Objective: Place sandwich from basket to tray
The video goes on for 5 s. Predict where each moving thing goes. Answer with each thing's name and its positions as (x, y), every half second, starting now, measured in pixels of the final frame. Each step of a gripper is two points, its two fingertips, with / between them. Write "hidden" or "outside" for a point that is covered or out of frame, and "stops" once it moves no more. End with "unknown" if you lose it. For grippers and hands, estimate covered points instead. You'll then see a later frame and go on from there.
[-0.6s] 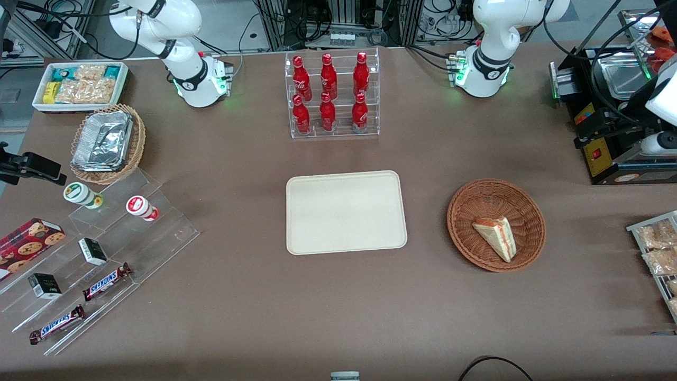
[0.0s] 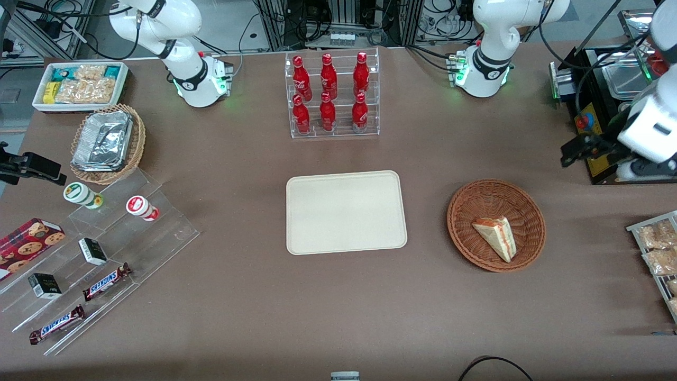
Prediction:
triangular sandwich: (497, 236) (497, 236) (497, 236) (497, 236) (497, 238) (497, 231) (444, 215) (370, 212) (343, 214) stops
gripper: (563, 165)/(606, 162) (526, 220)/(554, 206) (497, 233)/(518, 215) (487, 234)/(506, 218) (494, 238)/(502, 231) (513, 226)/(518, 222) (441, 205)/(447, 203) (354, 192)/(360, 192) (335, 202)/(340, 201) (337, 205)/(343, 205) (326, 202)/(349, 199)

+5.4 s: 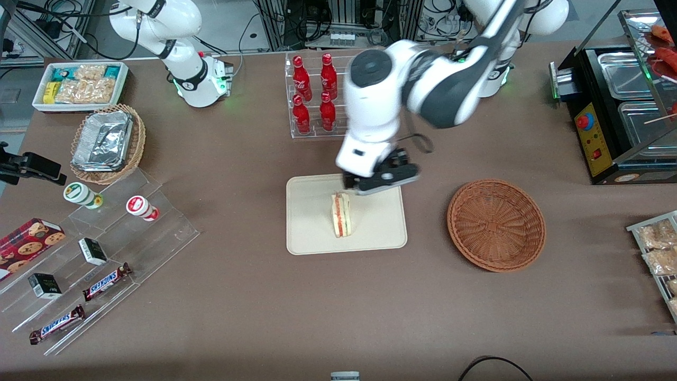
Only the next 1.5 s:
gripper: (359, 193)/(394, 182) (463, 191)/(502, 179) (525, 168)/(567, 162) (562, 160)/(605, 156)

